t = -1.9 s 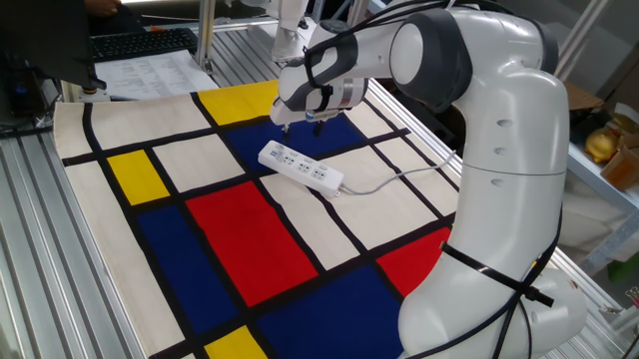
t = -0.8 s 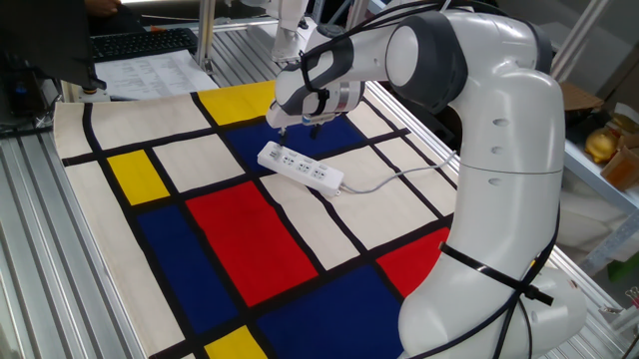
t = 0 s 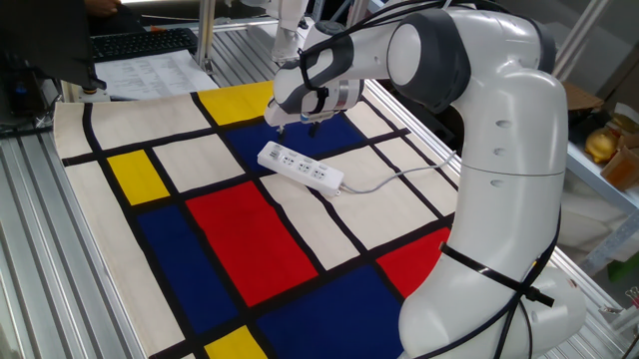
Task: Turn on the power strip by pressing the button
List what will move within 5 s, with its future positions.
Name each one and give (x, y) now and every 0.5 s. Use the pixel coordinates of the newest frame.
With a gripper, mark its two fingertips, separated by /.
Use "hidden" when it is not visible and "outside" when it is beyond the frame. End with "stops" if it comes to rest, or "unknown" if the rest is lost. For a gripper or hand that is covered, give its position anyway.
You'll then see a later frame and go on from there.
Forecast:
robot gripper: (280, 144)/(310, 137) (279, 146)/(310, 139) (279, 147)/(310, 140) (279, 147)/(310, 140) (278, 148)/(309, 141) (277, 149)/(308, 142) (277, 150)/(308, 143) (276, 140)/(308, 134) (276, 133)/(309, 127) (276, 124)/(309, 119) (277, 118)/(309, 114)

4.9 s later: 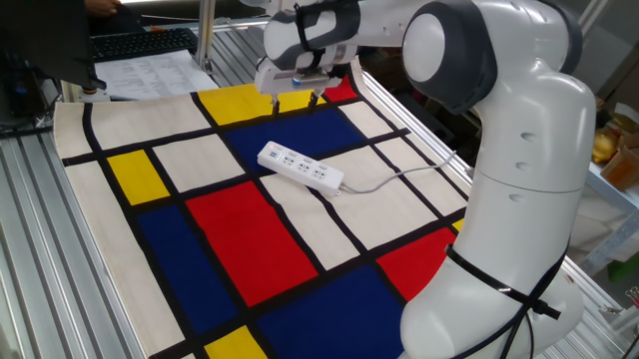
robot gripper: (277, 119)/(310, 114) (279, 117)/(306, 113) (282, 116)/(303, 113) (289, 115)/(296, 113) (291, 115)/(295, 114) (287, 117)/(291, 116) (282, 125)/(285, 124) stops

